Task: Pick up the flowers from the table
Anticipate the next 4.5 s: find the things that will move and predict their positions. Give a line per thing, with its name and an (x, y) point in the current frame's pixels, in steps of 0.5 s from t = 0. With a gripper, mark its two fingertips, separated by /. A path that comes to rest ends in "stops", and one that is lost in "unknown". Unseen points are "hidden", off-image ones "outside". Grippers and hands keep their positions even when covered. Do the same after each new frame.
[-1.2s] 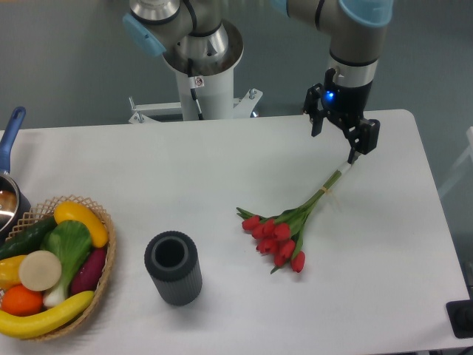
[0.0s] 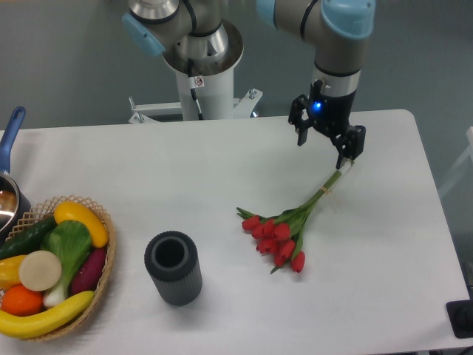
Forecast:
gripper: (339, 165)/(303, 145) (325, 182)/(290, 162) (325, 200)/(291, 180) (331, 209)/(299, 188) (327, 218)/(296, 196) (319, 216)/(297, 201) (313, 213)/(303, 206) (319, 212)/(311, 207) (323, 211)/(314, 206) (297, 211)/(285, 206)

